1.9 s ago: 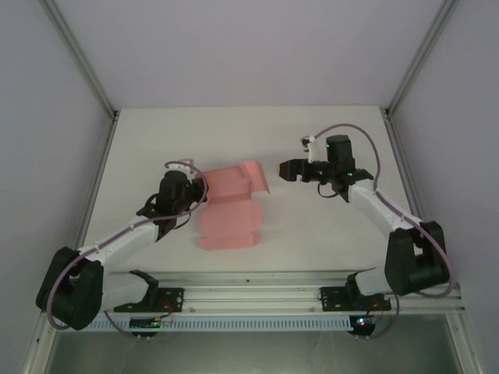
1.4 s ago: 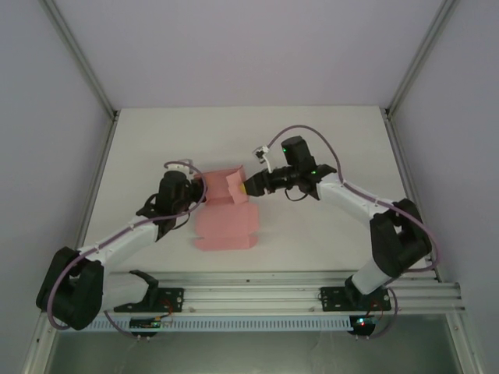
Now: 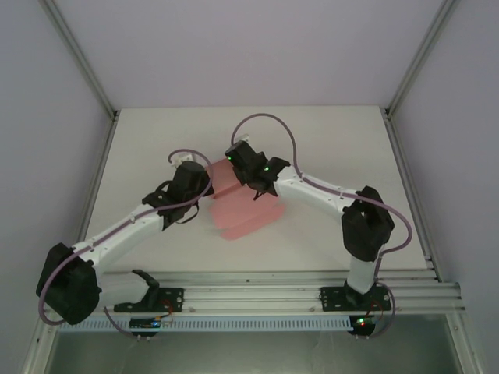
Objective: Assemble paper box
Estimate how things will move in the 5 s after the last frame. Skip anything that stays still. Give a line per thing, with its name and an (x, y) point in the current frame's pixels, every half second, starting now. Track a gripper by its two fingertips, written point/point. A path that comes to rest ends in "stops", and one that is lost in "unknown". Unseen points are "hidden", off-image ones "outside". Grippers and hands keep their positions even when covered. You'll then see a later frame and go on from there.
pink paper box: (241, 197) (236, 200) (231, 204) (229, 207) (231, 209) (231, 209) (231, 209) (225, 200) (244, 184) (255, 180) (255, 181)
robot's left gripper: (201, 175)/(202, 175) (199, 180)/(200, 180) (215, 163)/(216, 164) (245, 180)/(245, 181) (251, 177)/(254, 193) (217, 155)/(237, 176) (158, 187)/(185, 182) (158, 192)/(184, 185) (160, 192)/(186, 184) (173, 188)/(197, 181) (193, 152)/(217, 152)
robot's right gripper: (253, 162)/(255, 161) (243, 174)/(261, 164) (278, 163)/(302, 158) (314, 184)/(338, 190) (311, 188)/(333, 193) (288, 184)/(307, 177) (241, 195)/(249, 175) (245, 191)/(246, 189) (275, 191)/(276, 191) (271, 198)/(281, 198) (278, 157)/(302, 159)

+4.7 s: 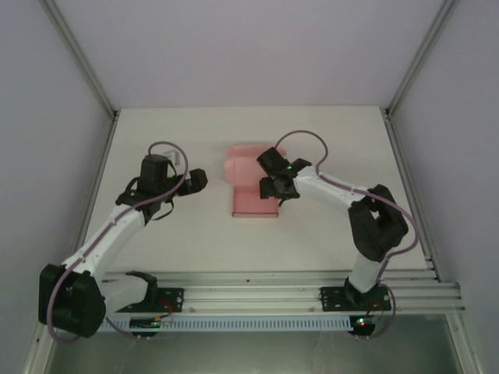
pink paper box: (255, 181) (255, 181) (255, 182) (254, 189) (250, 191) (250, 189) (251, 170) (243, 167) (242, 181) (242, 188) (240, 193)
robot's left gripper: (177, 179)/(202, 174) (210, 148)/(230, 149) (231, 161)/(236, 163) (237, 166)/(237, 166) (233, 167)/(233, 167) (232, 167)/(233, 167) (230, 151)/(230, 151) (222, 151)/(223, 151) (219, 171)/(224, 170) (220, 178)/(223, 178) (221, 196)/(226, 196)
robot's right gripper: (268, 190)/(288, 190) (279, 147)/(298, 151) (273, 158)/(282, 157) (277, 165)/(282, 164) (277, 174)/(283, 172) (278, 178)/(279, 178) (275, 154)/(276, 154) (263, 151)/(263, 151) (261, 168)/(262, 168) (258, 166)/(259, 166) (263, 192)/(264, 192)

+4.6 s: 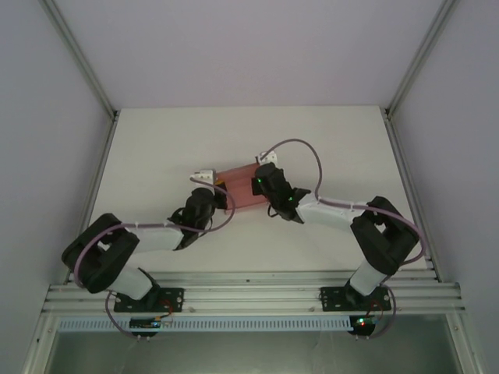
pink paper box: (242, 188) (239, 194) (238, 197) (238, 198) (240, 200) (239, 199) (238, 198) (237, 196) (235, 195) (253, 201) (268, 205)
robot's left gripper: (219, 180)/(222, 180) (221, 198)/(230, 199) (192, 201)/(217, 200) (196, 201)/(215, 191) (218, 193)/(225, 189) (221, 193)/(224, 191) (217, 193)/(219, 191) (218, 192)/(219, 191) (209, 179)/(222, 170) (228, 179)/(246, 202) (241, 198)/(253, 225)
robot's right gripper: (259, 171)/(260, 171) (263, 193)/(264, 193) (263, 201)/(264, 201) (263, 209)/(263, 209) (262, 216)/(267, 212) (261, 219)/(283, 207) (258, 194)/(278, 199) (247, 193)/(257, 197) (250, 191)/(255, 195) (273, 192)/(279, 202) (281, 195)/(287, 206)

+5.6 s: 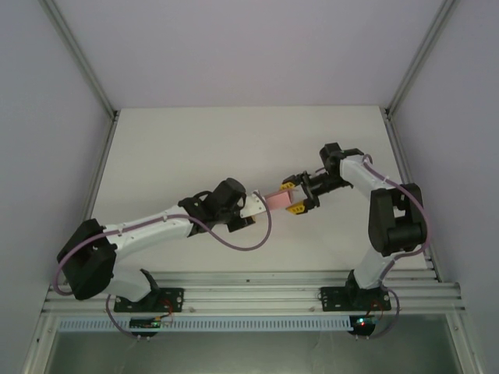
pink paper box: (269, 203) (258, 203) (250, 211) (250, 213) (251, 213) (249, 213) (251, 213) (252, 212) (252, 211) (251, 213) (252, 216)
robot's left gripper: (249, 202)/(253, 213) (238, 206)/(242, 216) (229, 214)/(233, 224) (231, 215)/(234, 224) (232, 215)/(235, 224) (231, 215)/(235, 224) (231, 213)/(235, 222) (235, 209)/(239, 218) (234, 205)/(239, 216) (228, 189)/(243, 211) (220, 207)/(234, 215)
robot's right gripper: (279, 193)/(286, 209) (306, 165)/(319, 182) (273, 186)/(286, 176) (267, 199)/(272, 192) (271, 197)/(272, 197) (266, 195)/(266, 195) (267, 194)/(267, 194) (274, 197)/(275, 197) (270, 196)/(271, 196) (272, 201)/(273, 201) (272, 201)/(272, 201)

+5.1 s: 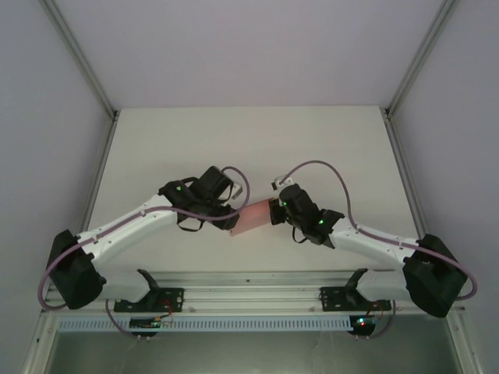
robot's left gripper: (224, 211)/(234, 216) (221, 216)/(225, 218) (227, 210)/(227, 210) (228, 210)/(228, 210) (225, 211)/(226, 211) (227, 215)/(227, 215) (229, 213)/(229, 213) (226, 214)/(232, 215) (213, 208)/(232, 207) (226, 214)/(233, 212) (234, 212)/(234, 212)
robot's right gripper: (272, 202)/(272, 201) (272, 202)/(272, 202) (274, 204)/(274, 204) (274, 206)/(275, 206) (274, 206)/(274, 206) (272, 206)/(274, 205) (271, 203)/(295, 198) (275, 206)/(292, 206) (275, 205)/(288, 206) (274, 205)/(287, 206) (275, 200)/(279, 199)

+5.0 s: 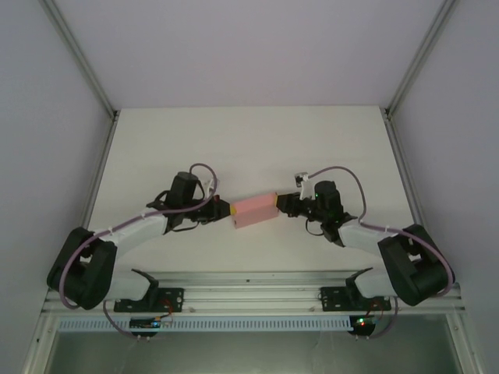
pink paper box: (255, 210) (254, 210) (253, 210) (253, 208) (256, 215) (258, 220) (259, 220) (260, 218) (264, 218) (266, 222) (265, 224)
robot's left gripper: (234, 212)/(234, 212) (220, 205)/(240, 201) (183, 165)/(209, 159) (163, 175)/(188, 167) (165, 176)/(190, 169) (199, 199)/(219, 193) (225, 219)/(239, 214) (238, 216)/(242, 214) (245, 209)/(247, 209) (246, 207)/(246, 208) (242, 206)/(245, 208)
robot's right gripper: (275, 200)/(278, 199) (273, 199)/(287, 199) (262, 193)/(277, 173) (251, 220)/(246, 192) (259, 228)/(250, 203) (261, 206)/(264, 180) (267, 203)/(286, 194) (264, 206)/(278, 202) (271, 206)/(290, 201) (270, 216)/(279, 201) (264, 220)/(266, 216)

